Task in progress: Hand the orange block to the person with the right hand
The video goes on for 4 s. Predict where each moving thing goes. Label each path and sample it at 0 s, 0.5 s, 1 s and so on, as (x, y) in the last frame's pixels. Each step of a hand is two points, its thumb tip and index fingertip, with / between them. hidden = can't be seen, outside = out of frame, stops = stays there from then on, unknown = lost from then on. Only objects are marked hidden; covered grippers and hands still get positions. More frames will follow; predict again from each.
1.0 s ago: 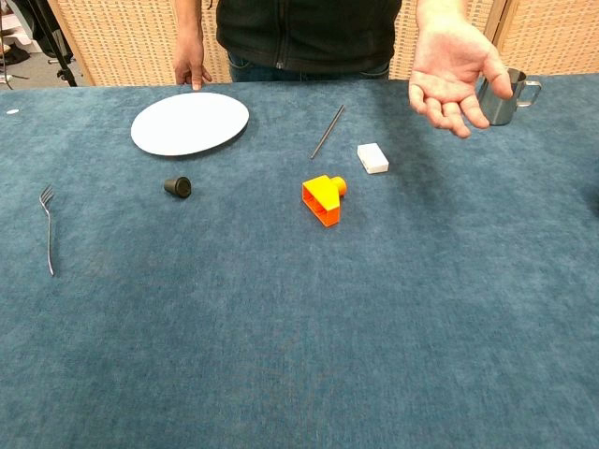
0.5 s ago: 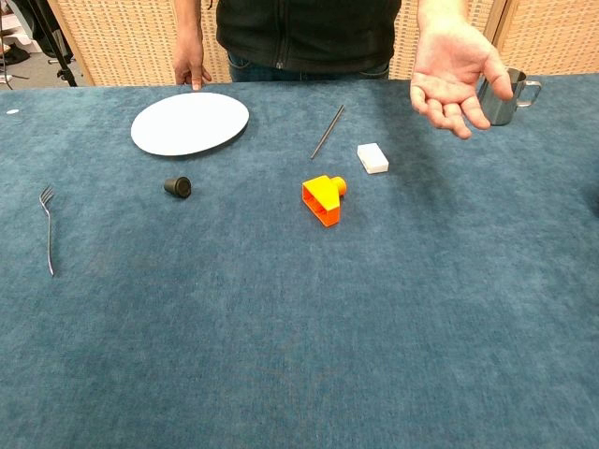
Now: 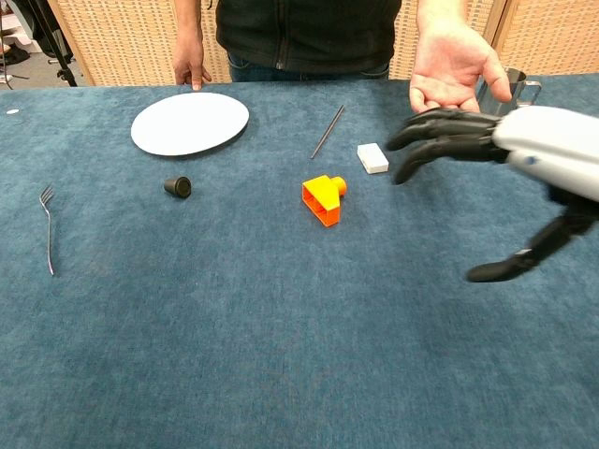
orange funnel-shaped block: (324, 198) (324, 198) (324, 198) (322, 202) (317, 210) (333, 154) (452, 53) (456, 69) (460, 76)
five-fingered robot hand: (469, 276)/(397, 181) (362, 239)/(300, 156) (353, 225)/(304, 158) (345, 221)/(309, 171) (333, 212)/(315, 191) (353, 157)/(334, 132) (470, 59)/(456, 30) (492, 64)/(471, 9) outside
human hand on the right: (505, 99)/(483, 128) (506, 100)/(484, 129) (508, 100)/(487, 129) (511, 100)/(490, 129) (511, 99)/(490, 129) (508, 97)/(489, 127) (501, 94)/(485, 123) (495, 90)/(482, 115) (495, 89)/(483, 113)

